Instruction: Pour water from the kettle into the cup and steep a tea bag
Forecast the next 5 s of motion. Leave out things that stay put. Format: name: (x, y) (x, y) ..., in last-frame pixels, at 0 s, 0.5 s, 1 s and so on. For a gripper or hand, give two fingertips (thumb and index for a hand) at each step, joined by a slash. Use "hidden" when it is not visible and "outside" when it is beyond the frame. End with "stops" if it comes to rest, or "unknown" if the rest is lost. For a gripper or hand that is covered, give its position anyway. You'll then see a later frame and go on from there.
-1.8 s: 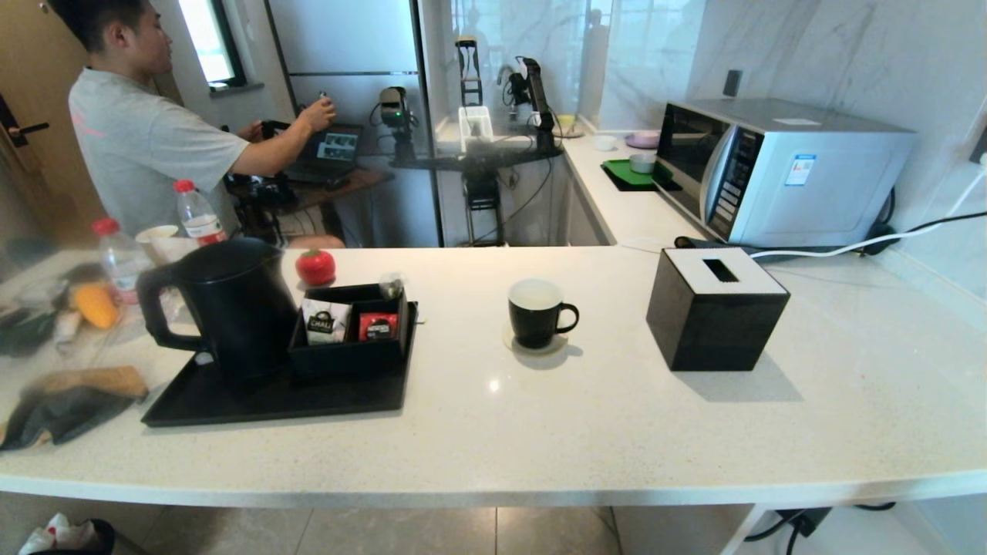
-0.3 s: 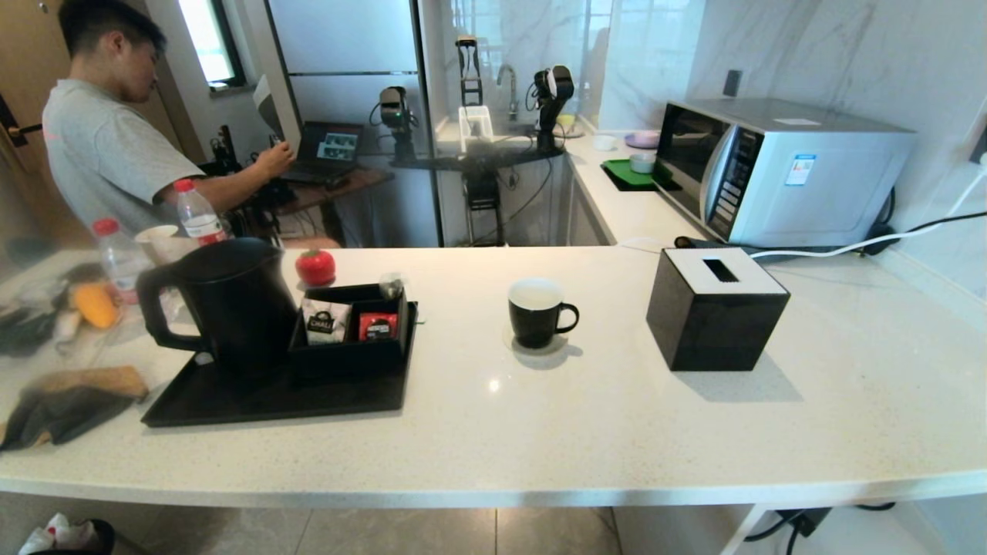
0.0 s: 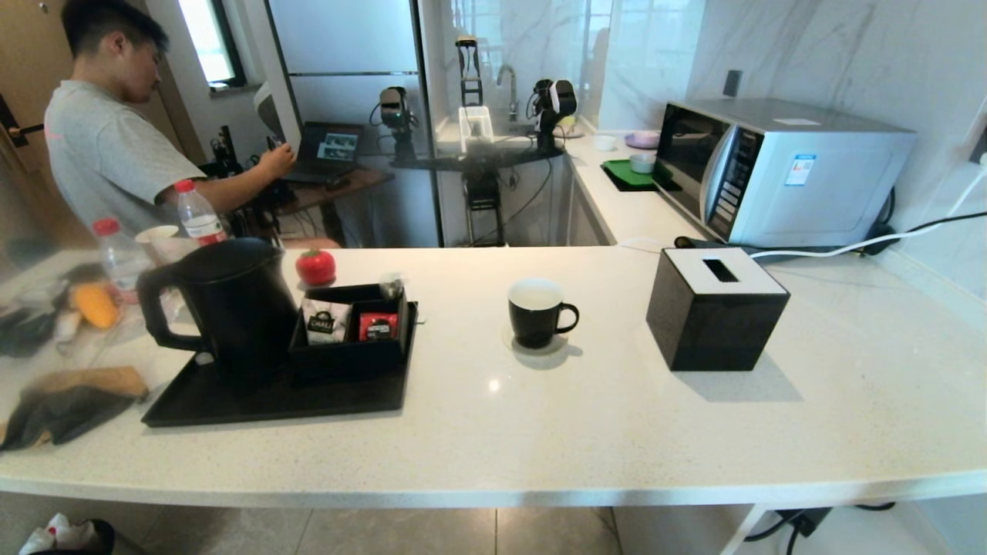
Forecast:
white paper cup: (160, 247) (160, 247) (160, 247) (160, 247) (160, 247) (160, 247) (160, 247) (160, 247) (160, 247) (163, 241) (200, 159)
hand on the right: (281, 145)/(291, 148) (284, 148)/(296, 148) (281, 150)/(293, 151) (274, 197)/(287, 201) (268, 239)/(282, 244) (268, 238)/(282, 244) (267, 236)/(281, 242) (262, 232)/(279, 239) (130, 220)/(145, 217) (144, 238)/(162, 237) (193, 150)/(214, 145)
hand on the left: outside (264, 153)/(276, 148) (265, 154)/(276, 150) outside outside outside (233, 222)/(247, 228) stops
robot's left gripper: outside outside outside outside outside/(12, 351) (27, 394)/(100, 379) (46, 362)/(134, 346) (59, 341)/(148, 327) (63, 336)/(153, 322) (59, 328)/(150, 315) (57, 319)/(148, 307)

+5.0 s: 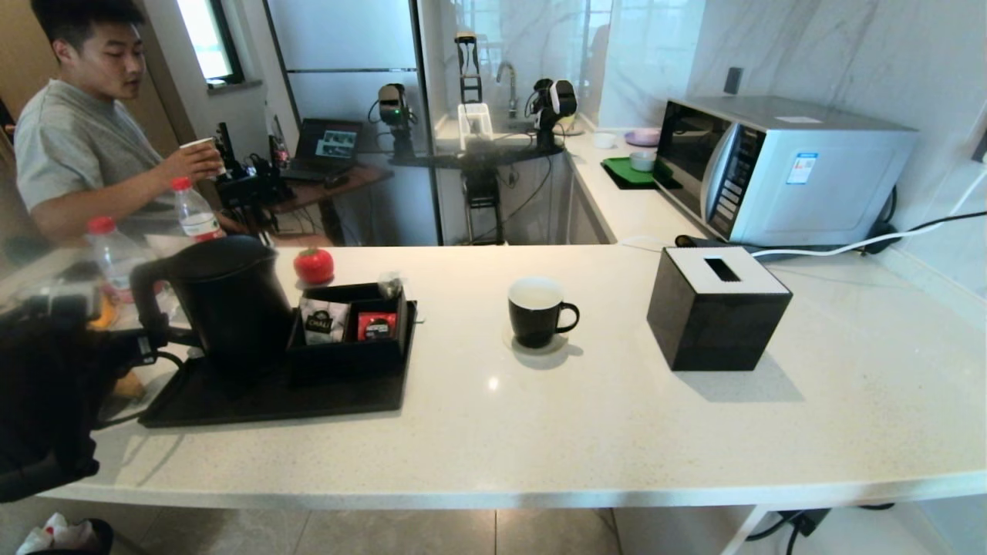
white paper cup: (200, 159) (181, 117) (165, 82) (165, 82) (176, 98) (195, 124) (193, 119) (183, 103) (172, 87) (174, 96) (189, 134)
hand on the right: (193, 150)/(214, 145) (177, 112)/(190, 104) (163, 79)/(168, 68) (163, 79)/(168, 68) (174, 94)/(184, 85) (192, 118)/(210, 114) (190, 113)/(207, 108) (180, 99)/(192, 92) (169, 85)/(178, 75) (170, 95)/(178, 85) (183, 133)/(197, 125)
robot's left gripper: (57, 319)/(148, 307) (71, 321)/(158, 310) (80, 323)/(165, 312) (85, 316)/(167, 306) (99, 301)/(178, 294) (103, 277)/(182, 273) (97, 267)/(178, 264) (99, 265)/(179, 263) (120, 263)/(161, 262) (129, 265)/(151, 264) (126, 264)/(148, 263)

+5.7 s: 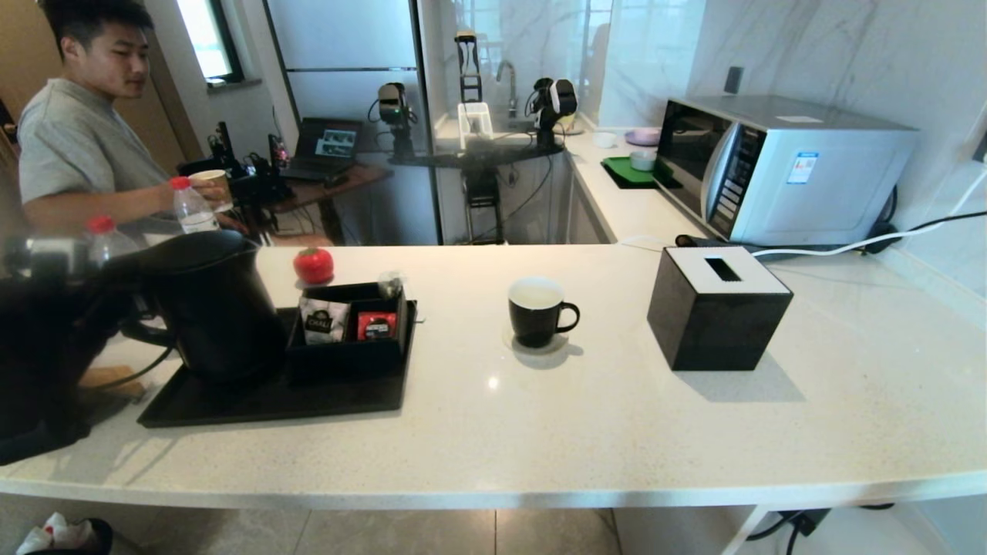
black kettle: (202, 305) (195, 305) (189, 304) (189, 305) (218, 312) (246, 318) (279, 316) (320, 305) (365, 302) (403, 301) (430, 305)
white paper cup: (211, 190) (196, 208) (182, 227) (170, 242) (170, 242) (170, 242) (170, 242) (170, 242) hidden hidden (170, 242)
hand on the right: (202, 188)/(225, 183) (226, 188)/(246, 186) (249, 187)/(267, 188) (271, 187)/(287, 190) (285, 191)/(301, 191) (299, 195)/(316, 192) (302, 196)/(319, 194) (298, 195)/(315, 193) (304, 196)/(322, 193) (311, 196)/(329, 193) (301, 196)/(318, 193)
robot's left gripper: (103, 255)/(127, 254) (81, 239)/(106, 238) (66, 248)/(93, 246) (68, 241)/(96, 240) (98, 232)/(126, 233) (132, 235)/(159, 237) (176, 232)/(203, 235) (221, 211)/(249, 213) (264, 217)/(292, 219) (306, 224)/(333, 226) (336, 231)/(361, 234)

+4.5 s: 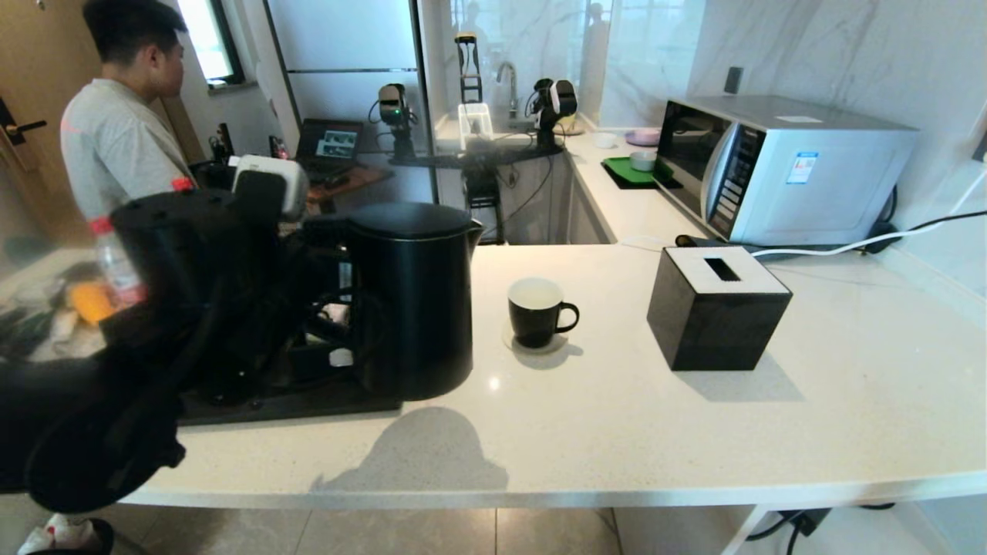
black kettle: (401, 301) (428, 305) (439, 304) (443, 302) stops
hand on the right: (311, 196)/(330, 193) (301, 196)/(318, 193) (301, 196)/(318, 193) (293, 182)/(310, 181) (283, 164)/(299, 165) (272, 146)/(288, 149) (274, 145)/(288, 147) (278, 145)/(289, 146) (282, 129)/(293, 126) (287, 100)/(298, 92) (297, 88)/(308, 79)
robot's left gripper: (303, 224)/(330, 226) (335, 231)/(361, 234) (349, 236)/(373, 239) (361, 238)/(384, 242) (369, 234)/(390, 239) (376, 228)/(396, 234) (379, 230)/(399, 236) (381, 225)/(401, 233) (385, 226)/(405, 234) stops

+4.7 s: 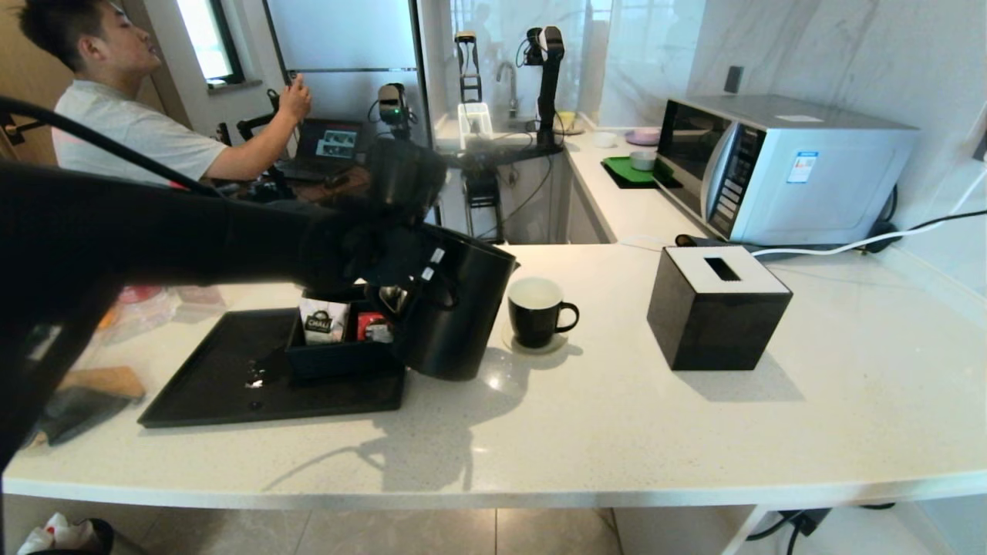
hand on the right: (290, 86)/(301, 76) (303, 89)/(315, 82) (316, 91)/(328, 89) (320, 92)/(333, 90) (325, 94)/(337, 93) (329, 97)/(342, 96) (331, 100)/(345, 100) (333, 100)/(347, 100) (333, 100)/(347, 100) (328, 96)/(340, 95) (319, 92)/(331, 82)
robot's left gripper: (390, 226)/(408, 235) (392, 225)/(410, 234) (395, 225)/(413, 235) (398, 223)/(415, 234) (399, 221)/(416, 231) (397, 208)/(414, 220) (397, 205)/(414, 217) (402, 202)/(418, 215) stops

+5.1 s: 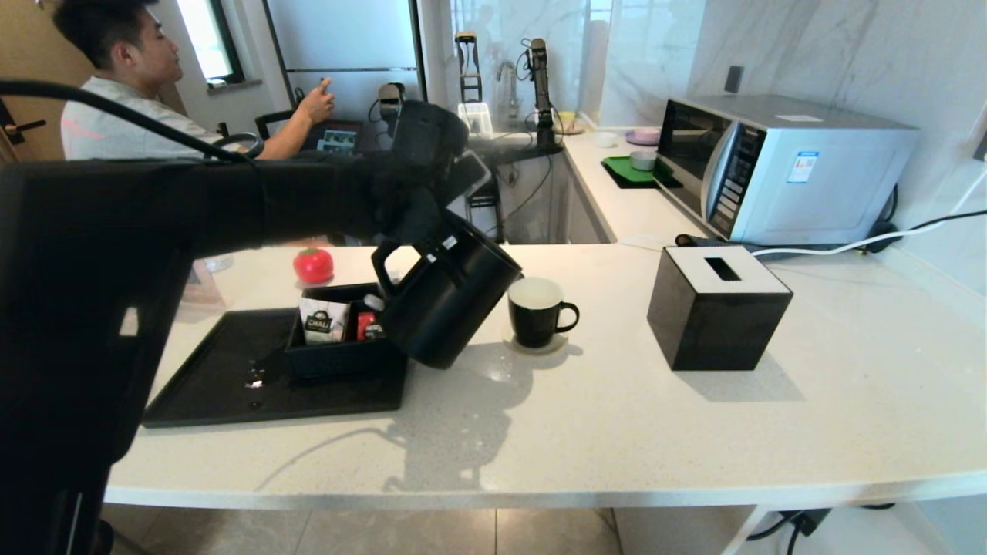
yellow cup: (566, 120) (566, 120) (566, 120) (566, 120) (566, 120) (566, 120) (564, 119) (549, 111) (533, 103) (515, 99) (507, 96)
hand on the right: (318, 91)/(330, 80) (324, 102)/(338, 91) (332, 110)/(346, 100) (341, 115)/(354, 107) (347, 118)/(361, 111) (352, 120)/(365, 114) (349, 119)/(363, 113) (331, 112)/(346, 109) (313, 106)/(330, 105) stops

